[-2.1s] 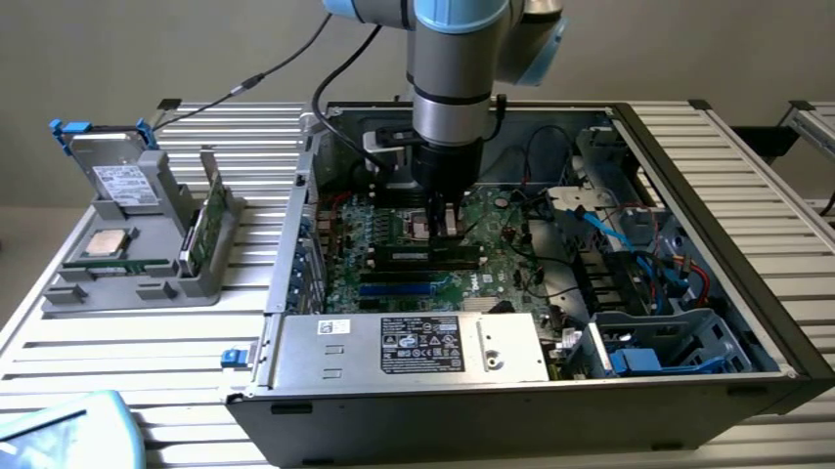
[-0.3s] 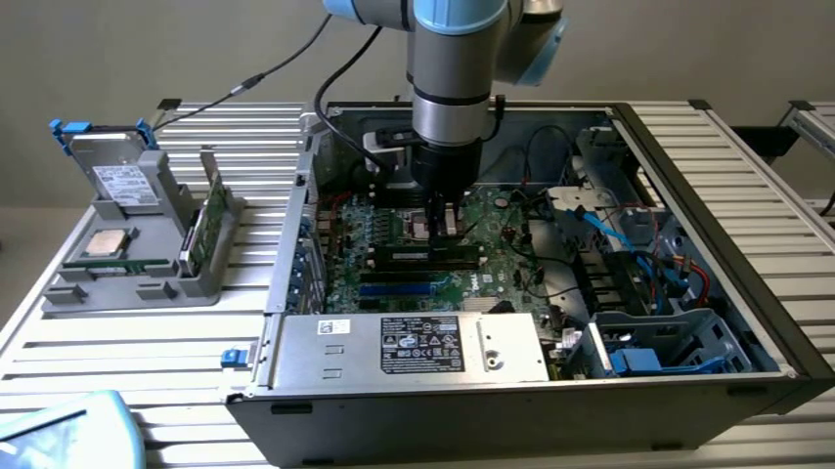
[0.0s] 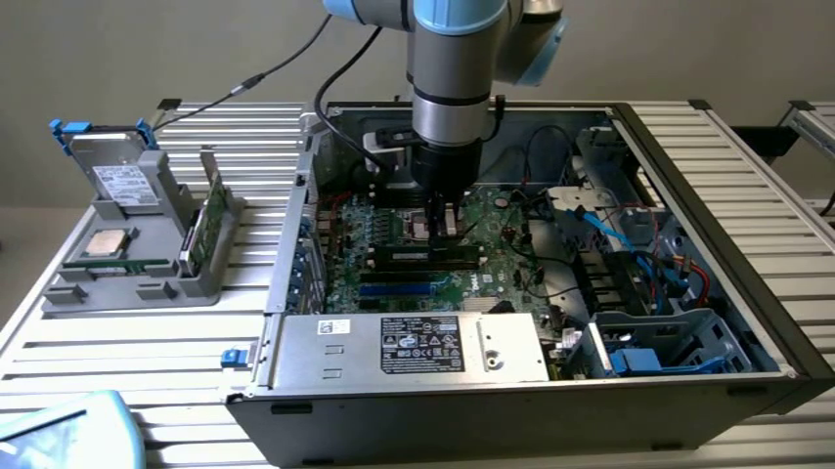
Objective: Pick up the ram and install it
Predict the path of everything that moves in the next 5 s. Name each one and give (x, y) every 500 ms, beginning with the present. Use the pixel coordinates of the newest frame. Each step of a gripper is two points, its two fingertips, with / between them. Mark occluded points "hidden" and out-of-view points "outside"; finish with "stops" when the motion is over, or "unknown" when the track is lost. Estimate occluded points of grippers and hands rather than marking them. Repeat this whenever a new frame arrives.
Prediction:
black robot gripper: (433, 255)/(433, 250) (433, 257)/(433, 252) (432, 258)/(432, 252) (432, 258)/(432, 253) (432, 259)/(432, 253) (432, 260)/(432, 252) (432, 262)/(432, 247) (432, 260)/(432, 241) (431, 254)/(431, 234) stops

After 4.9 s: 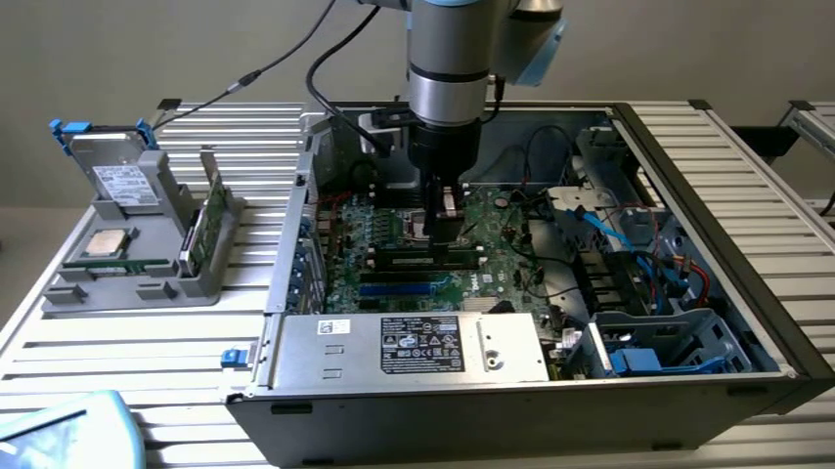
black robot gripper: (431, 244)/(431, 229) (431, 241)/(431, 233) (431, 240)/(431, 236) (431, 240)/(431, 236) (431, 240)/(431, 236) (432, 240)/(432, 236) (439, 240)/(439, 236) (446, 240)/(446, 236) (453, 240)/(453, 236) stops

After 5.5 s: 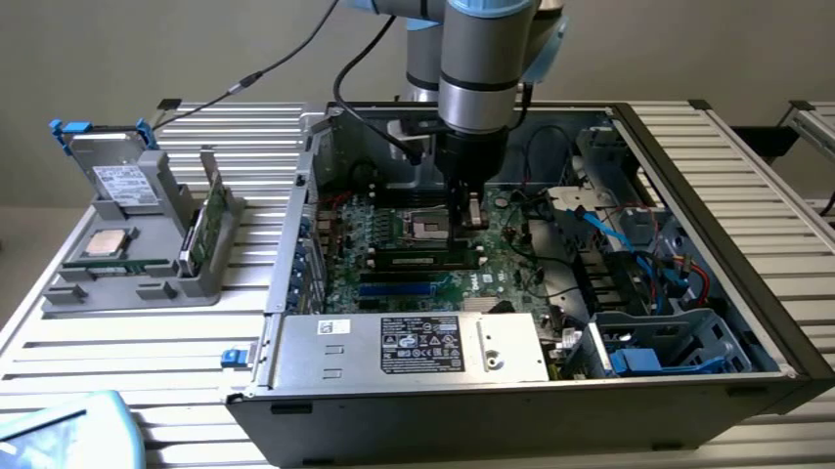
black robot gripper: (455, 248)/(455, 244) (455, 250)/(455, 246) (455, 252)/(455, 248) (455, 252)/(455, 249) (455, 253)/(455, 249) (454, 248)/(454, 244) (451, 246)/(451, 242) (446, 245)/(446, 241) (440, 245)/(440, 241) (435, 245)/(435, 241) (429, 245)/(429, 241)

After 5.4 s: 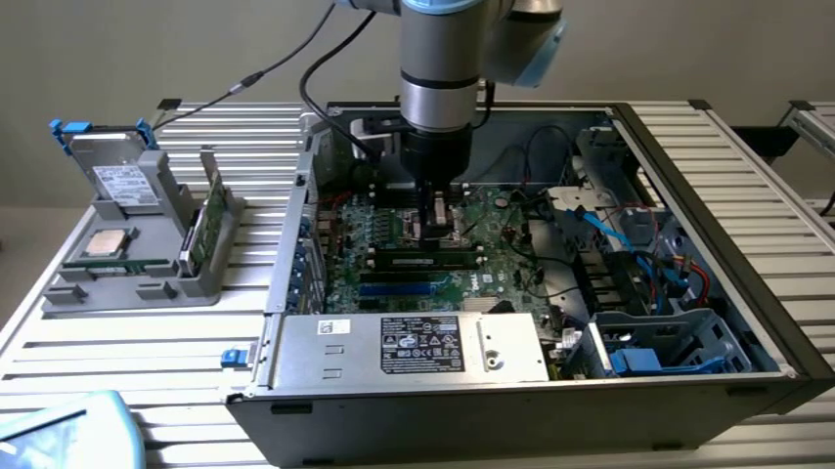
black robot gripper: (424, 245)/(424, 241) (417, 245)/(417, 241) (412, 246)/(412, 242) (411, 247)/(411, 244) (410, 249)/(410, 245) (409, 251)/(409, 247) (408, 252)/(408, 248) (409, 248)/(409, 244) (412, 237)/(412, 233) (421, 232)/(421, 228) (429, 230)/(429, 226)

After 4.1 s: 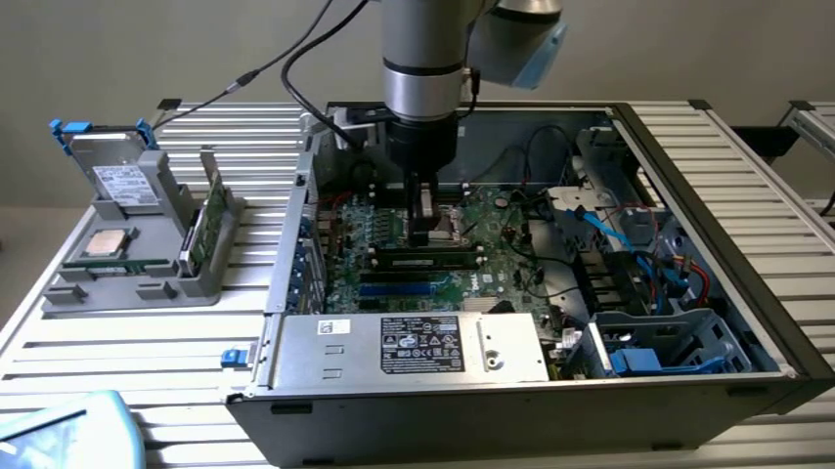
black robot gripper: (412, 234)/(412, 231) (423, 231)/(423, 227) (430, 230)/(430, 226) (433, 231)/(433, 227) (433, 231)/(433, 227) (433, 231)/(433, 227) (432, 232)/(432, 228) (431, 233)/(431, 229) stops

